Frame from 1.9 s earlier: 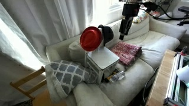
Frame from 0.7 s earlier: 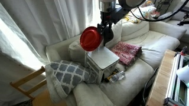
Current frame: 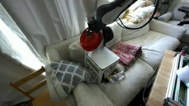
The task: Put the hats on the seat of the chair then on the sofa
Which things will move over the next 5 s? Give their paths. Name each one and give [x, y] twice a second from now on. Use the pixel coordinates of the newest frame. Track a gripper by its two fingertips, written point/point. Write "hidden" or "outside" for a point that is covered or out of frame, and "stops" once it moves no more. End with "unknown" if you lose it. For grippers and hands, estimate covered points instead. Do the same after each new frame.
red sequined hat: [91, 39] [91, 39] [91, 39] [91, 38] [94, 39] [103, 46] [110, 51] [108, 51] [106, 52] [104, 52] [104, 54]
gripper: [98, 30]/[91, 37] [96, 29]/[90, 35] [94, 31]/[91, 34] [92, 32]/[92, 32] [94, 31]/[94, 31] [105, 37]/[104, 38] [111, 44]/[110, 45] [110, 45]/[109, 46] [107, 45]/[106, 45] [108, 45]/[107, 45] [107, 46]/[106, 47]

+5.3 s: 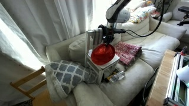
red sequined hat: [103, 54] [100, 58] stops
black fedora hat: [107, 34] [107, 34] [107, 34] [107, 34] [107, 34] [107, 34] [107, 34] [107, 34] [107, 34] [107, 33] [109, 28]
gripper: [108, 47]/[106, 47] [111, 45]/[107, 46] [115, 41]/[108, 44] [118, 37]/[111, 40] [119, 31]/[111, 32] [120, 27]/[111, 26] [117, 29]/[110, 27] [116, 31]/[110, 27] [111, 33]/[108, 30] [110, 30]/[110, 29] [112, 25]/[111, 24]

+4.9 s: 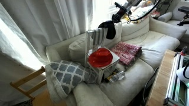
black fedora hat: [108, 29] [112, 23] [115, 17] [116, 18] [115, 21] [112, 28] [112, 36] [111, 42] [110, 47] [109, 50] [105, 50]
gripper: [111, 25]/[111, 25] [115, 17]/[114, 17] [118, 9]/[118, 9] [117, 13]/[117, 13] [117, 13]/[117, 13] [114, 19]/[113, 18] [114, 27]/[113, 27] [113, 31]/[113, 31] [114, 36]/[114, 36] [110, 40]/[110, 40] [105, 40]/[105, 40]

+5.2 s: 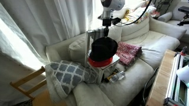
black fedora hat: [104, 49] [103, 51] [102, 52] stops
gripper: [105, 41]/[106, 41] [105, 43]/[105, 43] [103, 44]/[104, 44] [104, 42]/[105, 44] [106, 45]/[107, 47] [104, 43]/[105, 47] [109, 40]/[109, 44] [119, 36]/[118, 38] [117, 39]/[115, 40] [112, 42]/[109, 44] [112, 43]/[109, 45]

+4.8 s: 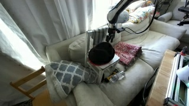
red sequined hat: [100, 57] [101, 57] [100, 57] [99, 58] [98, 60] [98, 60] [97, 62] [96, 61] [100, 59] [105, 55] [113, 51]
black fedora hat: [102, 53] [102, 53] [101, 53] [101, 55] [100, 57] [99, 58] [99, 59] [98, 59] [101, 56] [106, 52] [114, 49]
gripper: [111, 43]/[108, 45] [114, 46]/[111, 47] [111, 50]/[109, 50] [110, 50]/[108, 51] [111, 52]/[108, 53] [108, 54]/[106, 53] [108, 55]/[106, 54] [106, 56]/[106, 55] [107, 54]/[107, 54] [113, 48]/[113, 47] [119, 41]/[119, 41]

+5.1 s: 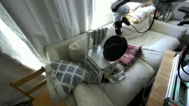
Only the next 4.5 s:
black fedora hat: [115, 48] [120, 41] [123, 40] [122, 38] [124, 38] [126, 37] [127, 38] stops
gripper: [120, 39]/[120, 39] [123, 31]/[122, 31] [125, 30]/[124, 30] [124, 29]/[124, 29] [124, 26]/[124, 26] [127, 28]/[127, 28] [127, 32]/[127, 32] stops

